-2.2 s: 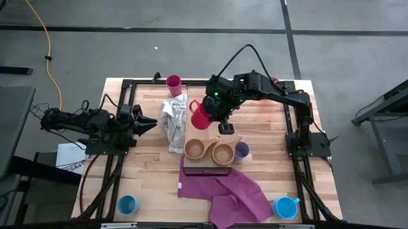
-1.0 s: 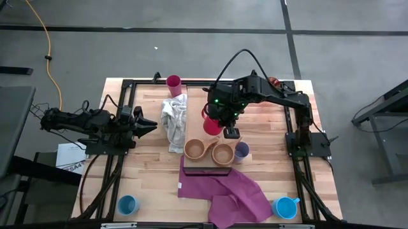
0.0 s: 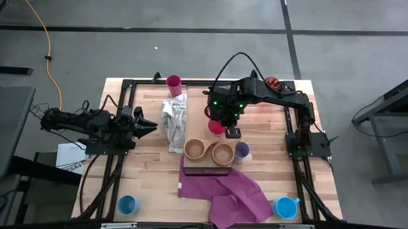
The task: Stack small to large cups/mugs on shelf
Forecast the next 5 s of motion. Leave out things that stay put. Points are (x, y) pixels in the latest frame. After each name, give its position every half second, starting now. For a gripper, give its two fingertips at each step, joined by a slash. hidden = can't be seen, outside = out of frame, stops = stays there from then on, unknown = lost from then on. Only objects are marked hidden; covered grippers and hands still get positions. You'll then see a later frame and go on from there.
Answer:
red mug: (216, 121) (219, 120) (225, 119) (226, 121) (225, 125) (222, 126) (221, 127) stops
robot's right gripper: (222, 126)/(222, 126) (224, 125)/(224, 125) (234, 124)/(234, 124) (232, 126)/(232, 126) (230, 130)/(230, 130) (227, 131)/(227, 131) (225, 131)/(225, 131) (224, 131)/(224, 131) (224, 133)/(224, 133) stops

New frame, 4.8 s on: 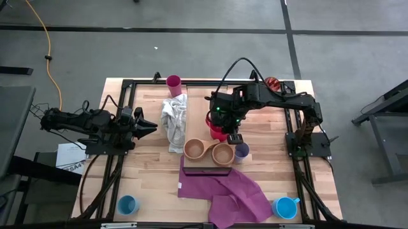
robot's left gripper: (158, 126)/(157, 129) (158, 126)/(157, 129) (157, 128)/(156, 131) (152, 128)/(151, 131) (152, 127)/(150, 130) (149, 116)/(148, 119) (149, 110)/(148, 113) (149, 109)/(149, 112) (150, 110)/(149, 112) (151, 111)/(151, 114) (152, 113)/(151, 116)
robot's right gripper: (222, 134)/(222, 133) (221, 135)/(221, 134) (216, 124)/(215, 122) (239, 86)/(238, 84) (295, 81)/(294, 78) (285, 131)/(285, 131) (285, 165)/(285, 165) (291, 186)/(291, 186) (292, 194)/(292, 194) (288, 195)/(288, 195) (287, 199)/(287, 199)

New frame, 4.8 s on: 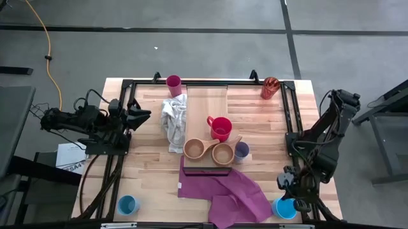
blue mug with handle: (285, 207) (285, 207) (285, 207) (285, 207) (285, 207) (285, 207) (283, 207) (276, 203) (264, 188) (247, 160) (229, 130)
robot's left gripper: (152, 113)/(151, 115) (152, 114)/(151, 117) (152, 114)/(151, 117) (152, 115)/(151, 118) (152, 115)/(151, 118) (152, 116)/(151, 119) (152, 116)/(151, 119) (152, 116)/(151, 119) (152, 117)/(150, 120) (151, 120)/(150, 123) (154, 124)/(153, 127)
robot's right gripper: (286, 199)/(286, 199) (289, 203)/(289, 201) (288, 202)/(288, 199) (286, 202)/(286, 198) (285, 200)/(285, 197) (285, 201)/(285, 198) (283, 199)/(283, 198) (280, 196)/(280, 196) (269, 179)/(269, 179) (254, 154)/(254, 154) (238, 109)/(238, 109)

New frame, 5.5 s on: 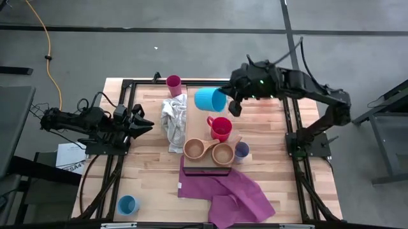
blue mug with handle: (211, 99) (208, 96) (203, 102) (204, 102) (205, 103) (203, 104) (202, 105) stops
robot's left gripper: (155, 124)/(153, 127) (160, 128)/(159, 131) (160, 127)/(160, 130) (161, 127)/(161, 130) (164, 129)/(163, 132) (165, 128)/(164, 131) (165, 128)/(164, 131) (165, 128)/(164, 131) (165, 128)/(164, 131) (164, 123)/(164, 126) (162, 110)/(163, 114)
robot's right gripper: (219, 90)/(219, 90) (212, 87)/(212, 87) (205, 93)/(205, 93) (205, 91)/(205, 91) (208, 92)/(208, 92) (205, 95)/(205, 95) (204, 97)/(204, 97) (203, 97)/(203, 97) (203, 99)/(203, 96) (199, 97)/(199, 94) (186, 86)/(187, 84)

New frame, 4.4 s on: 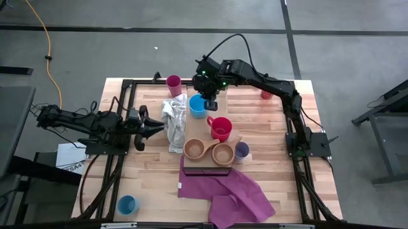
blue mug with handle: (200, 106) (200, 106) (200, 106) (200, 106) (200, 106) (200, 106) (199, 106) (196, 105) (191, 105) (188, 105) (189, 112)
robot's left gripper: (165, 124)/(164, 127) (163, 113)/(163, 117) (170, 107)/(170, 111) (182, 102)/(181, 106) (189, 103)/(187, 107) (191, 105)/(189, 110) (193, 106)/(191, 111) (193, 105)/(190, 110) (191, 108)/(191, 108) (180, 112)/(180, 112) (179, 119)/(179, 119)
robot's right gripper: (200, 98)/(200, 95) (191, 91)/(191, 88) (189, 58)/(190, 55) (223, 61)/(223, 57) (242, 61)/(243, 57) (257, 57)/(258, 53) stops

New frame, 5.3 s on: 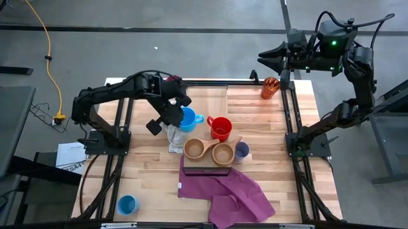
blue mug with handle: (188, 120) (191, 123) (193, 124) (195, 124) stops
robot's left gripper: (179, 126)/(179, 126) (182, 129)/(182, 129) (186, 129)/(186, 129) (188, 131)/(188, 131) stops

